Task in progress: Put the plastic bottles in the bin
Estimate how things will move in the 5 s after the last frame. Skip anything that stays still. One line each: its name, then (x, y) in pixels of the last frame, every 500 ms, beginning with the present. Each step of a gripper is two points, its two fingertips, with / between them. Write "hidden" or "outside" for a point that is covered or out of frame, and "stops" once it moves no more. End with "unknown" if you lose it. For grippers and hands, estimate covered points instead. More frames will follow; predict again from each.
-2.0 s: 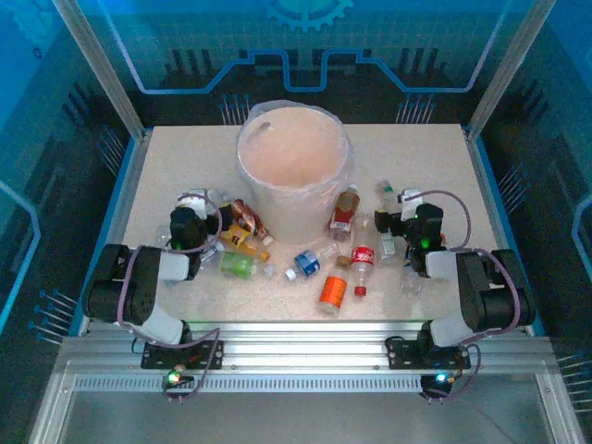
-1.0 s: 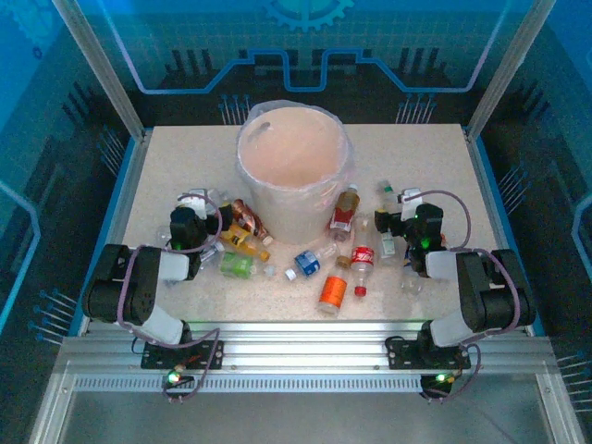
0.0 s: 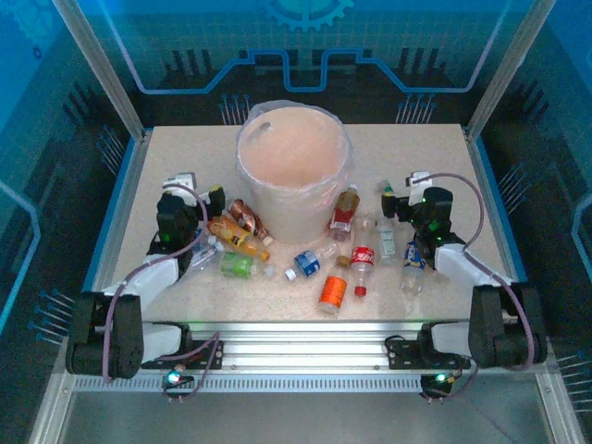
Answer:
small water bottle with blue label: (187, 239) (187, 239) (187, 239) (187, 239) (187, 239) (187, 239) (187, 239) (187, 239) (184, 235) (169, 218) (161, 188)
left gripper: (166, 194)/(216, 188) (150, 192)/(199, 177) (134, 210)/(179, 192) (125, 230)/(164, 207) (141, 256)/(166, 222) (151, 261)/(166, 221) (158, 260)/(169, 220) (163, 259)/(171, 222) (162, 249)/(168, 222) (146, 228)/(153, 202) (135, 195)/(145, 169)
right gripper: (387, 195)/(435, 195) (403, 191)/(450, 196) (408, 195)/(454, 203) (411, 198)/(457, 209) (409, 197)/(454, 209) stops

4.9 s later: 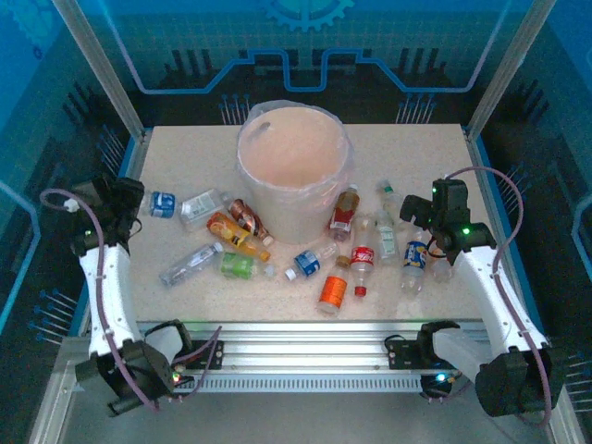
small water bottle with blue label: (156, 203) (180, 125) (274, 88) (301, 137) (301, 156) (302, 169) hidden hidden hidden hidden hidden
clear bottle with orange cap: (441, 255) (441, 255) (441, 255) (441, 255) (441, 255) (441, 255) (440, 257) (439, 258) (445, 254) (450, 250) (447, 218)
left gripper: (132, 212)/(141, 187) (148, 127)/(161, 99) (249, 74)/(276, 61) (285, 122)/(313, 117) (286, 142)/(313, 139) (288, 154)/(315, 152) (281, 150)/(319, 149) (273, 148)/(319, 146) (260, 145)/(306, 143) (247, 143)/(293, 140) (223, 149)/(269, 142)
right gripper: (406, 199)/(451, 211) (407, 198)/(452, 210) (407, 199)/(451, 213) (415, 203)/(453, 230) (422, 228)/(459, 260) (421, 235)/(458, 268) (425, 242)/(458, 273) (430, 247)/(459, 276) (434, 245)/(462, 270) (439, 243)/(464, 265) (433, 216)/(458, 233)

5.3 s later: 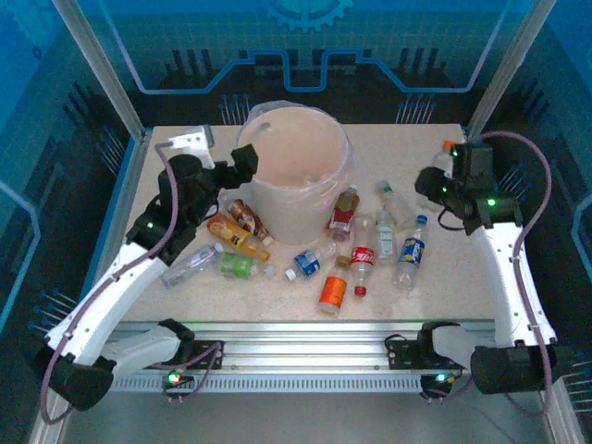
clear bottle with orange cap: (438, 176) (353, 108) (318, 126) (282, 143) hidden hidden hidden hidden hidden hidden hidden
left gripper: (199, 159)/(245, 147) (179, 187)/(222, 167) (178, 190)/(221, 171) (177, 192)/(220, 174) (177, 192)/(220, 174) (178, 192)/(221, 174) (186, 188)/(231, 177) (221, 185)/(262, 189) (282, 212)/(312, 230) (325, 245)/(346, 270) (328, 260)/(351, 284)
right gripper: (422, 177)/(448, 190) (340, 122)/(368, 123) (309, 140)/(334, 135) (278, 158)/(301, 147) (276, 170)/(300, 158) (274, 177)/(301, 162) (277, 160)/(315, 135) (325, 141)/(372, 125) (402, 171)/(449, 178) (432, 201)/(472, 222) (431, 203)/(471, 224)

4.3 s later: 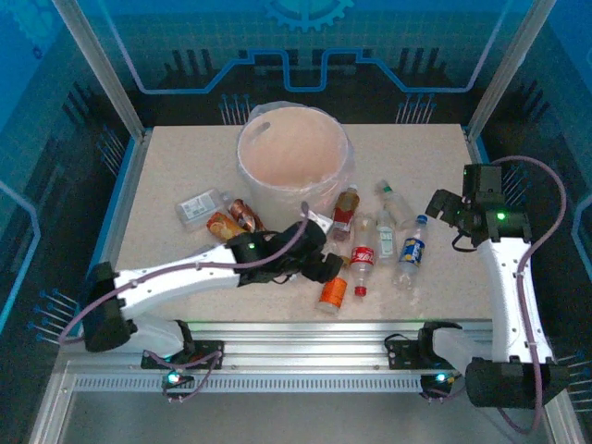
bottle with orange label and gold cap: (334, 286) (334, 286) (334, 286) (334, 286) (335, 285) (339, 279) (341, 270) (353, 238) (349, 175) (316, 144) (297, 133)
Pepsi bottle with blue cap: (412, 253) (412, 253) (412, 253) (412, 253) (413, 253) (422, 256) (428, 258) (423, 256) stops
left gripper: (324, 240)/(344, 265) (327, 254)/(349, 278) (330, 269)/(354, 292) (330, 273)/(354, 297) (326, 276)/(353, 298) (328, 275)/(351, 294) (331, 267)/(353, 285) (339, 240)/(361, 256) (332, 180)/(357, 192) (300, 153)/(323, 162) (282, 144)/(305, 151)
right gripper: (432, 201)/(473, 221) (431, 202)/(471, 223) (430, 203)/(470, 225) (429, 204)/(469, 225) (428, 205)/(468, 226) (428, 210)/(466, 234) (429, 225)/(463, 257) (425, 234)/(460, 271) (421, 232)/(456, 269) stops

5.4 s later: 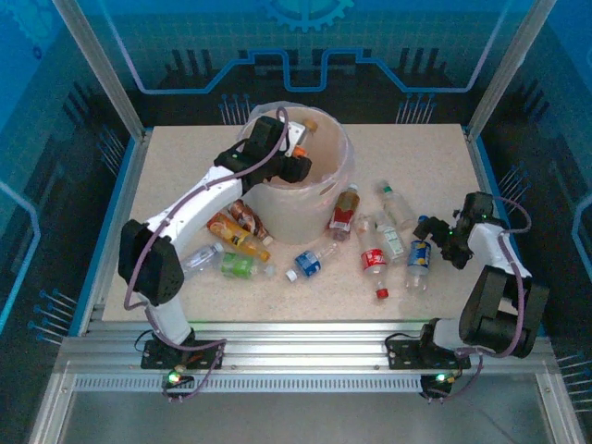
bottle with orange label and gold cap: (300, 150) (282, 184) (281, 191) stops
Pepsi bottle with blue cap: (419, 254) (419, 254) (421, 253) (423, 255) (427, 252) (431, 232) (416, 181) (357, 129) (309, 104) (294, 135) (285, 152)
left gripper: (285, 158)/(308, 166) (270, 157)/(312, 170) (265, 151)/(309, 160) (241, 151)/(286, 157) (215, 158)/(262, 158) (181, 174)/(228, 165) (153, 191)/(200, 174) (152, 200)/(204, 180) (152, 205)/(205, 183) stops
right gripper: (417, 229)/(453, 264) (413, 229)/(450, 262) (413, 229)/(447, 258) (414, 233)/(444, 255) (419, 232)/(445, 249) (422, 211)/(449, 224) (402, 166)/(432, 170) (340, 120)/(371, 119) (292, 99)/(322, 94) (278, 129)/(306, 122) (270, 148)/(297, 138)

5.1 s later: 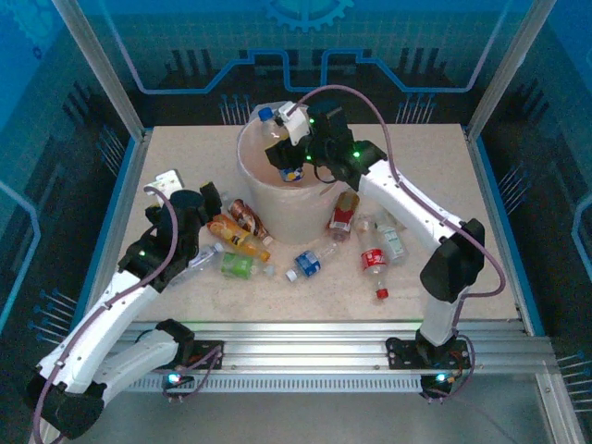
Pepsi bottle with blue cap: (283, 154) (271, 157) (271, 164) (272, 171) (272, 177) stops
square clear bottle with white label: (203, 207) (203, 207) (203, 207) (203, 207) (203, 207) (203, 207) (203, 207) (203, 207) (204, 200) (206, 192) (208, 189)
left gripper: (154, 206)/(207, 185) (154, 207)/(208, 186) (158, 203)/(208, 191) (161, 199)/(207, 195) (166, 195)/(207, 201) (176, 192)/(207, 210) (185, 188)/(206, 220) (188, 191)/(205, 224) (193, 186)/(207, 214) (197, 179)/(210, 205) (200, 176)/(213, 201)
right gripper: (269, 151)/(295, 141) (256, 153)/(281, 138) (262, 144)/(293, 127) (268, 135)/(305, 116) (282, 133)/(324, 114) (329, 155)/(375, 146) (376, 177)/(425, 178) (380, 178)/(428, 182) (381, 179)/(429, 185) stops

